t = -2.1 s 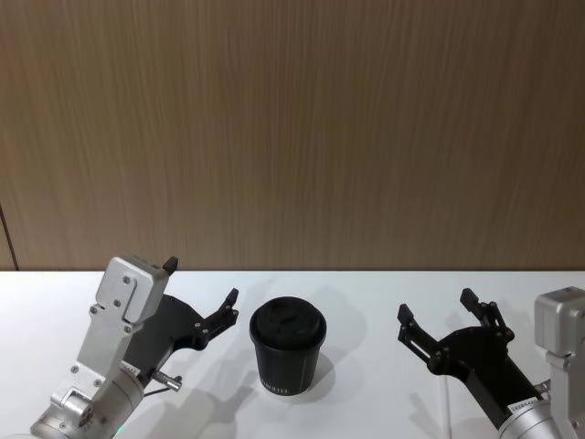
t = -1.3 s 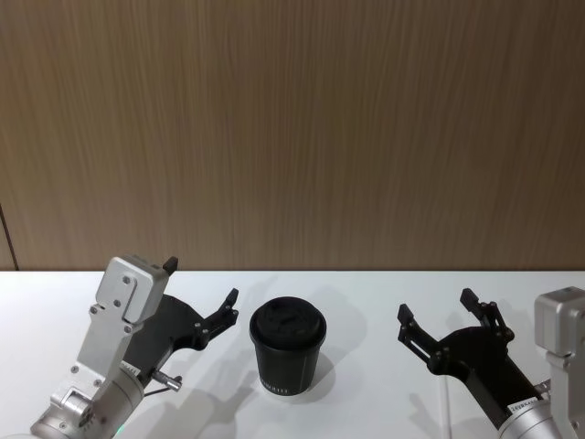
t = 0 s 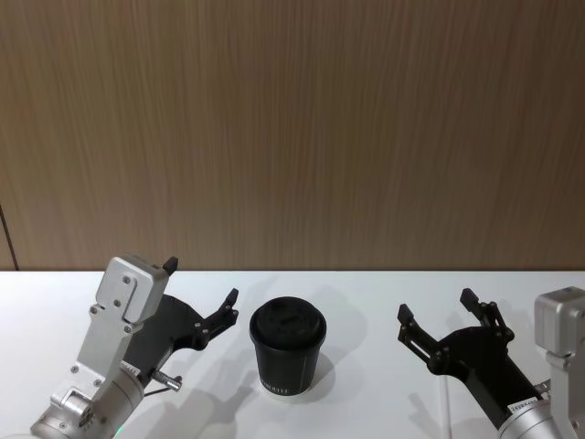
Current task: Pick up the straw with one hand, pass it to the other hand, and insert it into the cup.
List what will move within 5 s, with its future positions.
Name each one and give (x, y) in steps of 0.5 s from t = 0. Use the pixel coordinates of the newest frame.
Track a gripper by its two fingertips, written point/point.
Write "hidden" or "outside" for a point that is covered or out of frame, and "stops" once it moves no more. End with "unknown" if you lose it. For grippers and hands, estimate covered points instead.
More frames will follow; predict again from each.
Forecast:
robot's right gripper: (405, 308)/(466, 291) (405, 308)/(466, 292) (404, 309)/(465, 292) (401, 322)/(460, 301) (417, 350)/(475, 332) (436, 386)/(495, 374) (444, 416)/(503, 402) (441, 431)/(499, 416) (435, 435)/(493, 420) (433, 434)/(490, 420) (443, 432)/(476, 424)

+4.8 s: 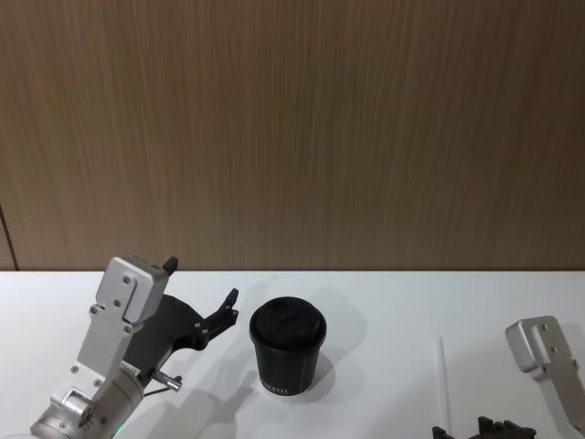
white straw: (443, 397) (450, 397) (430, 395) (441, 385) (460, 328) (461, 264) (443, 220) (399, 215) (362, 221) (338, 226) (325, 231)
robot's left gripper: (175, 259)/(233, 291) (175, 259)/(233, 291) (175, 259)/(233, 291) (175, 259)/(233, 291) (176, 258)/(234, 290) (194, 241)/(252, 277) (210, 223)/(269, 261) (216, 220)/(275, 258) (223, 216)/(283, 249) (226, 208)/(281, 232) (242, 214)/(286, 229)
robot's right gripper: (437, 432)/(483, 421) (452, 436)/(469, 430) outside (469, 427)/(471, 426) (484, 373)/(487, 373) (483, 315)/(486, 315) (466, 280)/(469, 280) (426, 278)/(428, 277) (389, 288)/(391, 287) (372, 291)/(374, 290) (364, 295)/(365, 294)

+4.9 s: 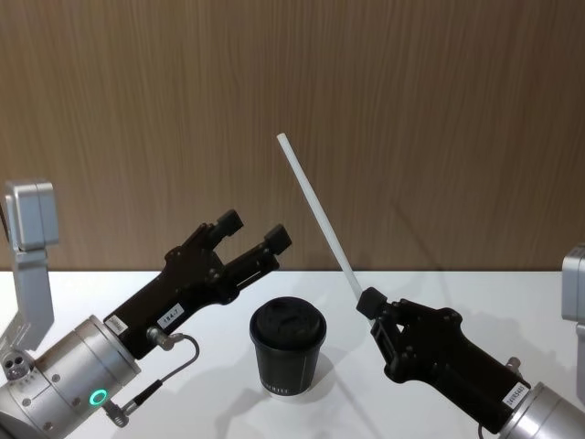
white straw: (326, 230) (322, 232) (318, 235) (313, 238) (312, 240) (312, 238) (313, 239) (307, 240) (300, 240) (287, 238) (275, 231)
robot's left gripper: (237, 213)/(284, 229) (262, 219)/(303, 231) (290, 224)/(330, 236) (301, 220)/(342, 232) (305, 212)/(340, 221) (312, 211)/(326, 214) (313, 217)/(315, 217) (309, 219)/(310, 219) (303, 219)/(305, 219) (291, 217)/(293, 217) (275, 198)/(277, 199)
robot's right gripper: (365, 295)/(367, 293) (361, 297)/(363, 296) (357, 301)/(359, 299) (354, 305)/(356, 304) (352, 307)/(354, 306) (355, 304)/(357, 303) (360, 304)/(361, 302) (352, 306)/(363, 299) (338, 311)/(372, 290) (328, 327)/(379, 294) (323, 342)/(373, 307)

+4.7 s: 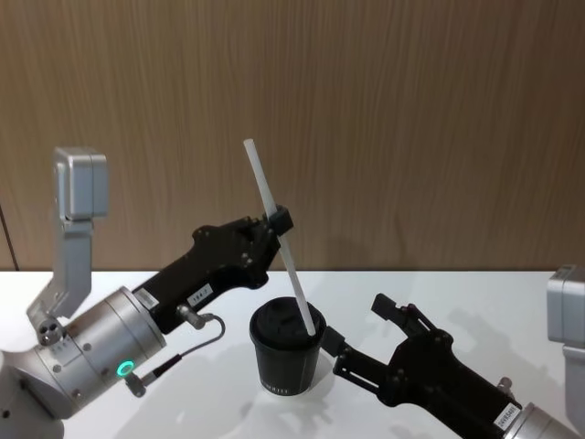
white straw: (280, 237) (272, 227) (265, 218) (258, 209) (265, 215) (270, 217) (274, 218) (276, 221) (276, 224) (275, 227) (274, 230)
robot's left gripper: (283, 210)/(285, 211) (271, 194)/(273, 195) (263, 191)/(265, 192) (264, 187)/(266, 189) (271, 194)/(273, 195) (276, 196)/(278, 198) (281, 197)/(283, 198) (282, 200)/(284, 201) (283, 202)/(285, 203) (282, 205)/(284, 206) (279, 207)/(281, 208)
robot's right gripper: (327, 332)/(378, 298) (320, 349)/(370, 313) (319, 362)/(368, 326) (324, 368)/(373, 333) (330, 374)/(379, 340) (334, 375)/(382, 342) (337, 376)/(385, 344) (341, 376)/(388, 345) (342, 377)/(389, 346) (344, 379)/(391, 349) (350, 382)/(397, 354)

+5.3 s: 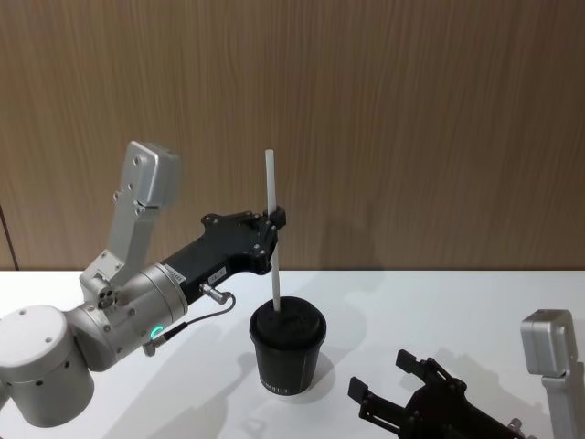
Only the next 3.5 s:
white straw: (273, 232) (273, 254) (273, 275) (272, 293) stops
robot's left gripper: (279, 210)/(281, 211) (281, 215)/(283, 217) (280, 223)/(284, 225) (272, 221)/(297, 234) (254, 209)/(303, 234) (228, 205)/(282, 233) (210, 243)/(264, 276) (202, 286)/(256, 322)

